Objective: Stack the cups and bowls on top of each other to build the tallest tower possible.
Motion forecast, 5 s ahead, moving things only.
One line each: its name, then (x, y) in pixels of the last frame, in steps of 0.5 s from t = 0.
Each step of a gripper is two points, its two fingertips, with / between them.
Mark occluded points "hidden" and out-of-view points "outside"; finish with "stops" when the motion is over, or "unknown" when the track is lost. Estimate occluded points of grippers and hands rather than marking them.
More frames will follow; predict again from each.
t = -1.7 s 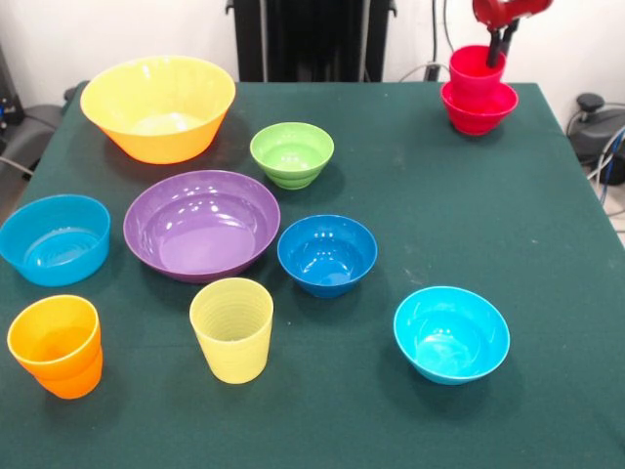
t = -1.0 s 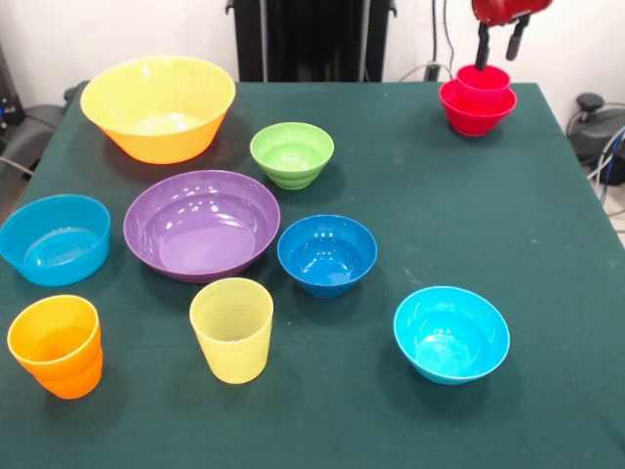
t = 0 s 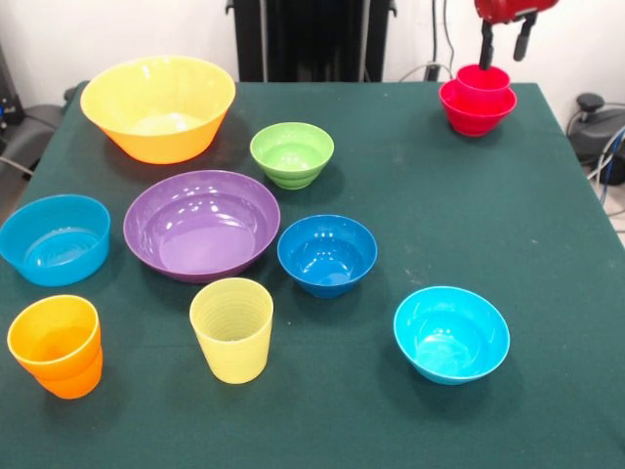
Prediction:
gripper: (519, 60)/(494, 67) (514, 55)/(486, 61) (517, 76)/(488, 84) (514, 106)/(485, 114) (499, 132)/(470, 141) (486, 146)/(457, 154) (495, 148)/(464, 157) (483, 147)/(451, 156) (448, 154)/(416, 162) (422, 153)/(389, 161) (407, 136)/(374, 143)

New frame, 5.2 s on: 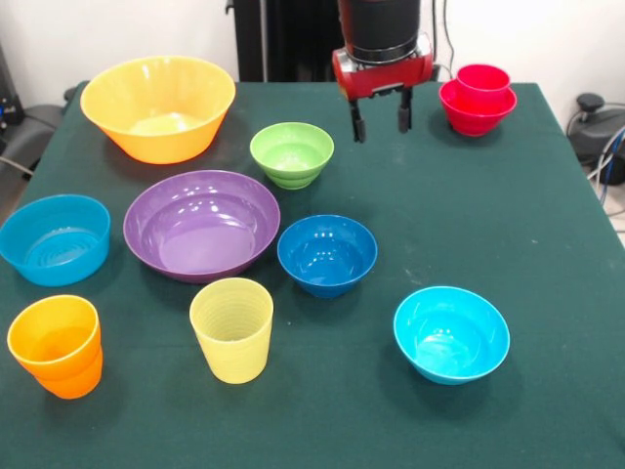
gripper: (404, 132)/(371, 140) (394, 130)/(361, 138) (398, 127)/(367, 138) (399, 126)/(370, 138) (401, 127)/(372, 139) (395, 132)/(365, 143) (423, 134)/(392, 146) (487, 138)/(458, 151) (544, 170)/(517, 185) (544, 210)/(514, 225) (541, 235)/(509, 250)

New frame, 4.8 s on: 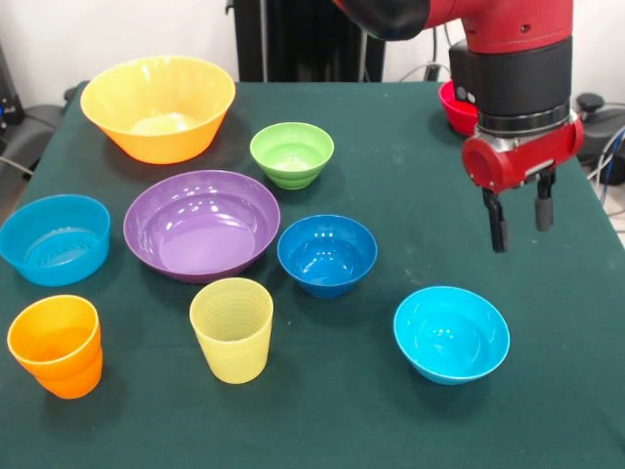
gripper: (543, 233)/(512, 248) (502, 234)/(470, 247) (483, 219)/(449, 230) (455, 223)/(419, 232) (425, 226)/(389, 234) (402, 234)/(367, 241) (390, 238)/(355, 245) (389, 238)/(354, 245) (388, 238)/(354, 246) (374, 245)/(341, 252) (358, 258)/(326, 266)

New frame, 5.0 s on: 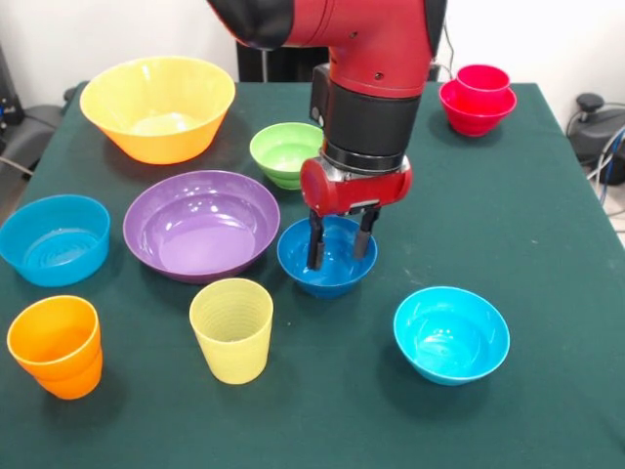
gripper: (358, 258)/(326, 266) (348, 260)/(316, 267) (345, 258)/(313, 265) (342, 239)/(310, 245) (353, 230)/(322, 236) (362, 219)/(332, 226) (364, 214)/(335, 221) (365, 212)/(337, 220) (356, 213)/(326, 220) (350, 213)/(321, 220) (357, 218)/(328, 225)

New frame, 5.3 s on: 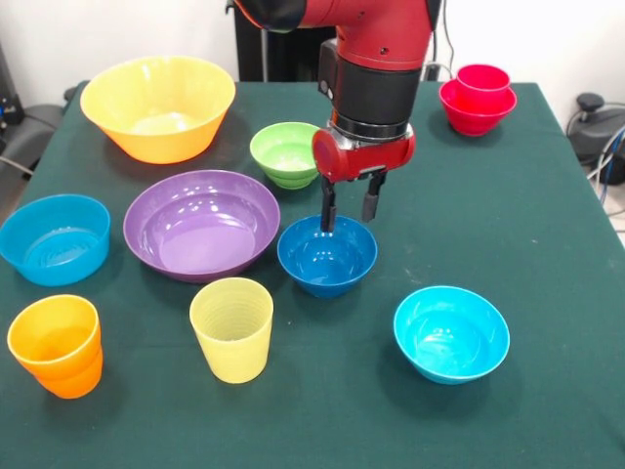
dark blue bowl: (327, 256) (327, 256) (327, 256) (329, 251) (332, 246) (331, 244) (325, 246) (321, 251) (321, 251) (320, 241) (350, 192)
gripper: (366, 221)/(337, 229) (370, 221)/(341, 230) (369, 223)/(340, 232) (372, 227)/(344, 236) (374, 228)/(347, 237) (374, 228)/(348, 237) (361, 231)/(357, 232) (358, 232)/(357, 233) (358, 233)/(357, 233) (361, 218)/(361, 218) (398, 169)/(398, 169)

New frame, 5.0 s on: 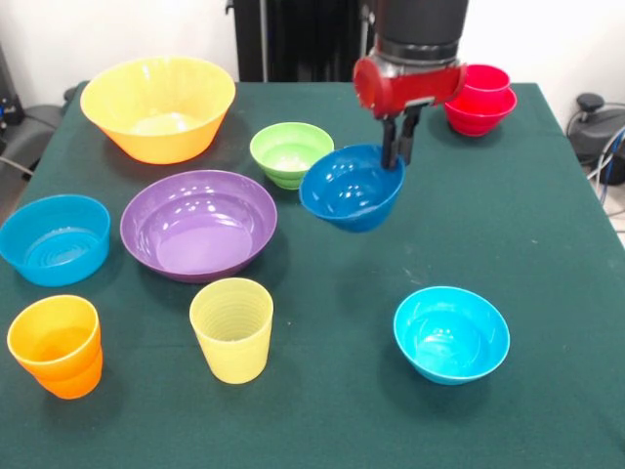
dark blue bowl: (353, 188) (374, 164) (404, 148) (433, 131) (454, 121) (446, 114) (444, 101) (459, 88) (466, 82) (472, 74) (482, 67)
gripper: (398, 168)/(398, 168) (418, 143)/(418, 143) (443, 126)/(443, 126) (467, 109)/(467, 109) (490, 99)/(490, 99) (484, 93)/(484, 93) (468, 86)/(468, 86) (492, 69)/(492, 69) (497, 64)/(497, 64) (503, 59)/(503, 59) (514, 50)/(514, 50)

